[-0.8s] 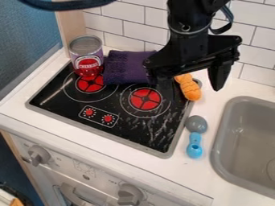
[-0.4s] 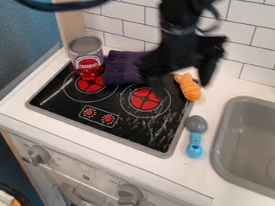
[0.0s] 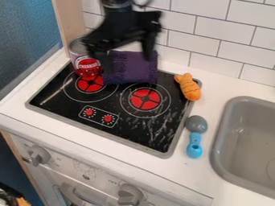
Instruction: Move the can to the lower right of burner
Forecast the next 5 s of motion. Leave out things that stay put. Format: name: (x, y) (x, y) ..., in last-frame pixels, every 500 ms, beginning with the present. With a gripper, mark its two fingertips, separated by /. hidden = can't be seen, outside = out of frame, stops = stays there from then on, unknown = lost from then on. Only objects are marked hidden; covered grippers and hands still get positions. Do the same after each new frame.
purple and red cherries can: (87, 56) (87, 56) (87, 56) (87, 56) (87, 56) (93, 60) (96, 68) (98, 84) (105, 91) (120, 97) (134, 103)
folded purple cloth: (131, 67) (131, 67) (131, 67) (131, 67) (131, 67) (135, 69) (141, 70) (143, 71) stops
black robot gripper: (107, 71)/(148, 60) (85, 47)/(119, 35) (60, 29)/(86, 17) (65, 34)/(91, 24) (69, 41)/(96, 34) (76, 50)/(104, 44) (78, 58)/(109, 54) (77, 75)/(111, 69) (82, 89)/(114, 77) (95, 97)/(124, 82) (109, 106)/(133, 87)

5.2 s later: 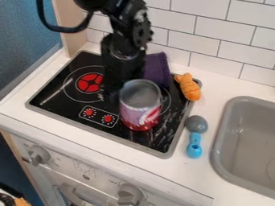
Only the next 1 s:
purple and red cherries can: (140, 105) (145, 109) (150, 114)
black robot gripper: (114, 109)/(137, 89) (114, 96)/(140, 77) (113, 83)/(143, 64)

